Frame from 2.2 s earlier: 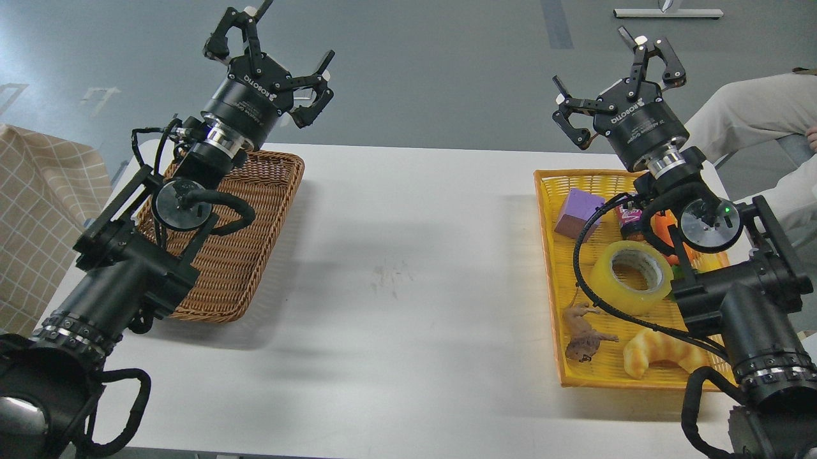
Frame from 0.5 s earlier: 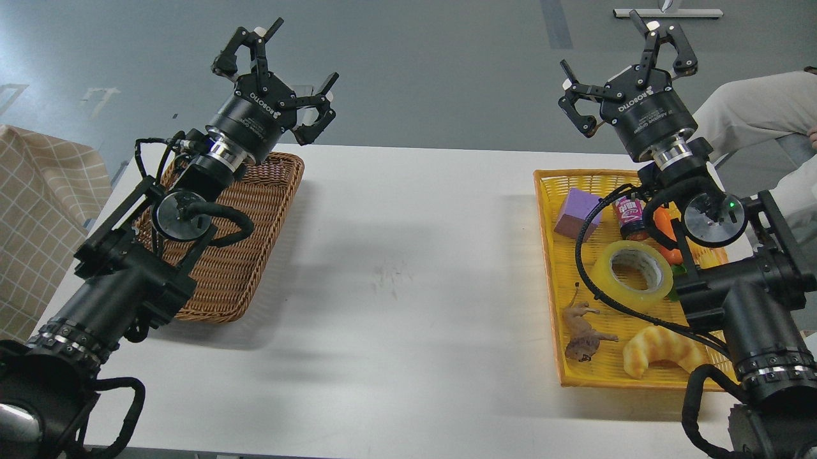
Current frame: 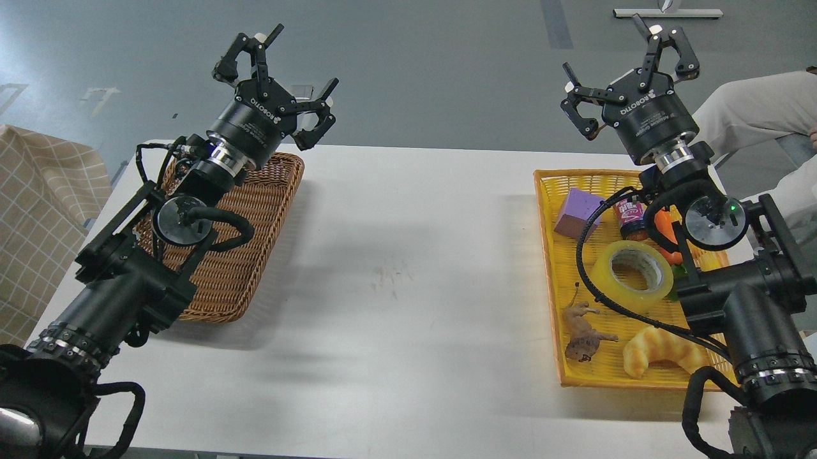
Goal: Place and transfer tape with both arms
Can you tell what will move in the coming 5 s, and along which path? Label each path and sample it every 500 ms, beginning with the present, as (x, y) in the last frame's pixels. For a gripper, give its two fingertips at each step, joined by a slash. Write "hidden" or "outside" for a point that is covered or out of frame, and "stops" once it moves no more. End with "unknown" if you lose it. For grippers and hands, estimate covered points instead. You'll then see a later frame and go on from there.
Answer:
robot's right gripper: (637, 18)/(571, 61) (636, 17)/(571, 61) (637, 18)/(573, 63) (646, 21)/(583, 68) (671, 43)/(632, 104) (643, 130)/(647, 180) (662, 172)/(702, 196) (654, 232)/(704, 242) (650, 252)/(699, 262) (652, 259)/(688, 266) (647, 265)/(679, 271)

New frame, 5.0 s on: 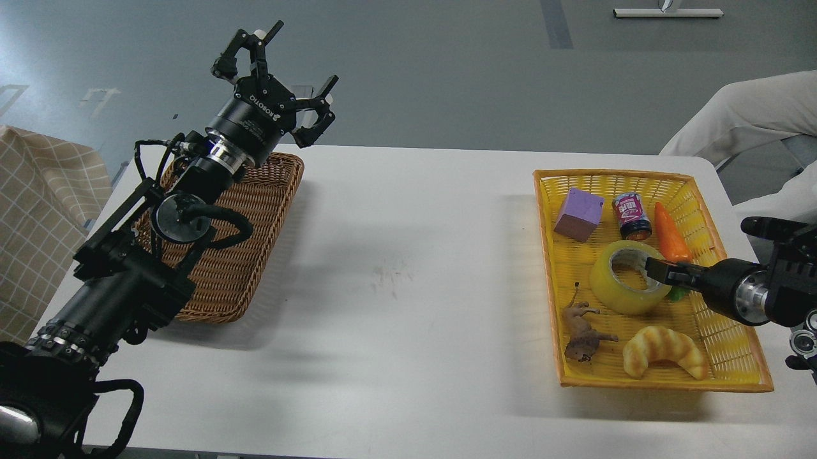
yellow tape roll: (631, 277) (633, 280) (632, 257) (593, 208) (533, 170) (447, 207) (424, 238) (426, 245) (435, 248) stops
robot's right gripper: (647, 265)/(679, 271) (652, 281)/(660, 282) (656, 266)/(656, 266) (651, 173)/(651, 173) (550, 165)/(550, 165) (468, 199)/(468, 199) (447, 227)/(447, 227) (447, 235)/(447, 235) (456, 238)/(456, 238) (453, 239)/(459, 238) (449, 242)/(464, 237)

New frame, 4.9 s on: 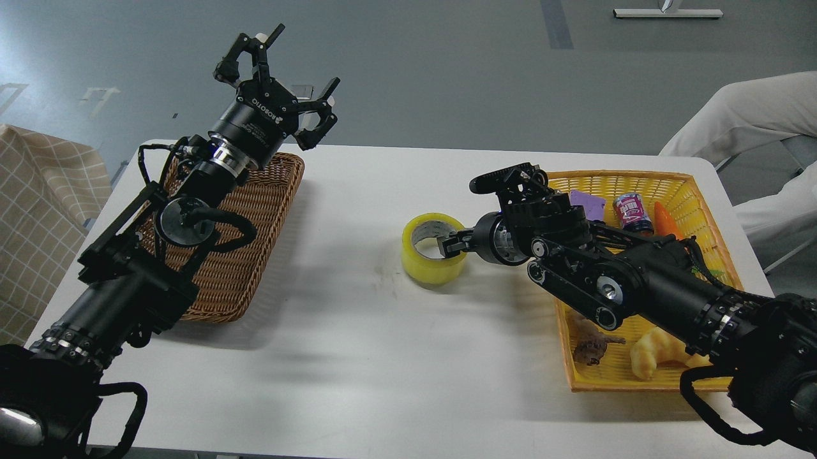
robot's left gripper: (280, 28)/(331, 76) (279, 27)/(331, 75) (279, 28)/(330, 76) (275, 27)/(327, 75) (276, 28)/(328, 76) (279, 28)/(330, 76) (279, 26)/(330, 75) (278, 23)/(330, 73) (290, 30)/(328, 85) (338, 15)/(353, 67) (388, 45)/(382, 82)
robot's right gripper: (449, 241)/(463, 237) (438, 247)/(480, 236) (430, 225)/(474, 215) (446, 133)/(493, 138) (514, 49)/(539, 90) outside/(616, 26) outside/(631, 22) (671, 15)/(603, 65) (668, 28)/(601, 76) (670, 50)/(605, 96) (696, 53)/(629, 99)

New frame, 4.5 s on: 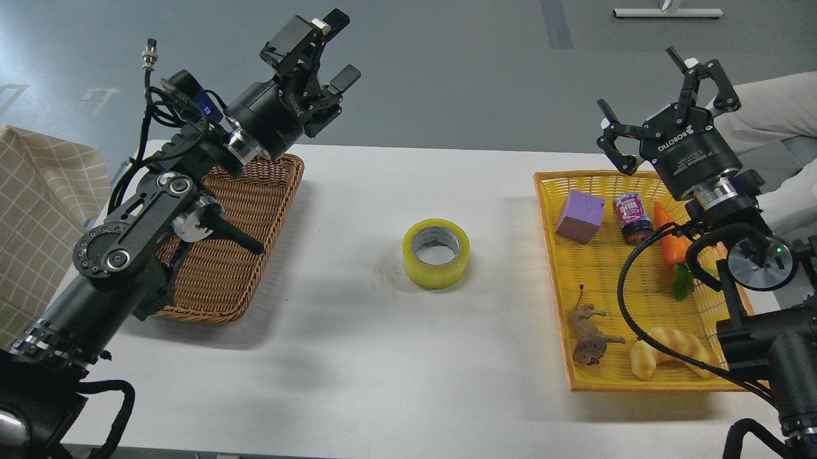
robot's left gripper: (340, 11)/(352, 62) (394, 53)/(385, 89) (415, 127)/(388, 145) (430, 105)/(398, 118) (455, 175)/(416, 161) (464, 209)/(424, 187) (469, 237)/(429, 214) (471, 233)/(430, 210) (441, 225)/(400, 204) (441, 236)/(409, 218) (429, 235)/(419, 229)
robot's right gripper: (672, 52)/(607, 98) (697, 54)/(630, 100) (710, 68)/(642, 111) (726, 95)/(657, 134) (732, 106)/(664, 143) (728, 113)/(661, 148) (727, 118)/(661, 153) (725, 125)/(660, 160) stops

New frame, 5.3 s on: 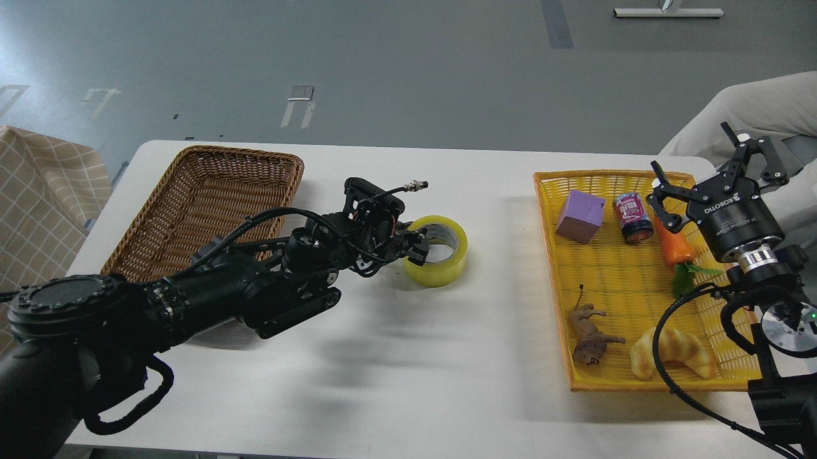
yellow tape roll: (434, 251) (437, 196) (402, 151) (297, 161) (213, 176) (212, 219) (208, 231) (206, 240) stops
robot's left gripper: (422, 229)/(422, 229) (435, 186)/(435, 186) (381, 117)/(381, 117) (251, 125)/(251, 125) (196, 153)/(196, 153) (194, 199)/(194, 199) (183, 217)/(183, 217) (205, 222)/(172, 210) (210, 163)/(163, 162) (260, 43)/(256, 95) outside/(337, 52)
robot's right gripper: (726, 125)/(660, 160) (726, 125)/(660, 159) (729, 124)/(662, 158) (720, 128)/(654, 161) (712, 128)/(647, 160) (713, 129)/(647, 161) (713, 127)/(648, 160) (713, 127)/(647, 160) (710, 129)/(645, 161) (716, 111)/(650, 146) (742, 48)/(667, 90)

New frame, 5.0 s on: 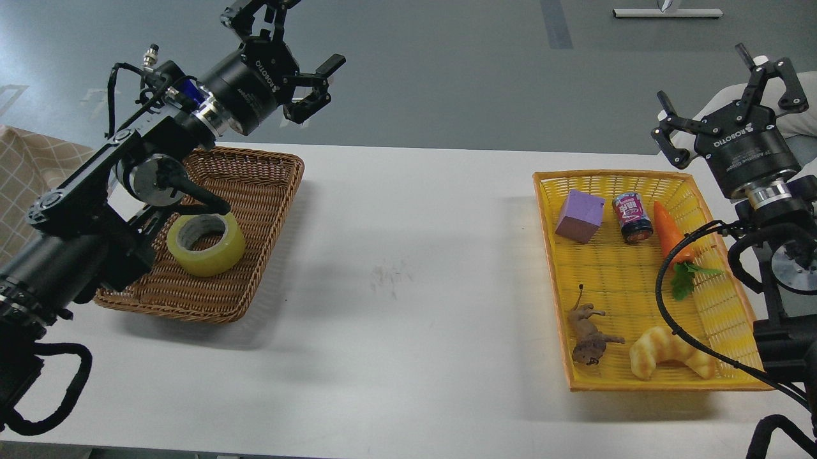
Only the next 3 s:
robot's left gripper: outside/(336, 51) outside/(358, 54) (303, 5)/(348, 62) (304, 5)/(349, 61) (287, 4)/(337, 59) stops
robot's right gripper: (742, 49)/(668, 92) (685, 34)/(617, 76) (653, 39)/(589, 81) (640, 35)/(577, 77) (623, 34)/(563, 78) stops

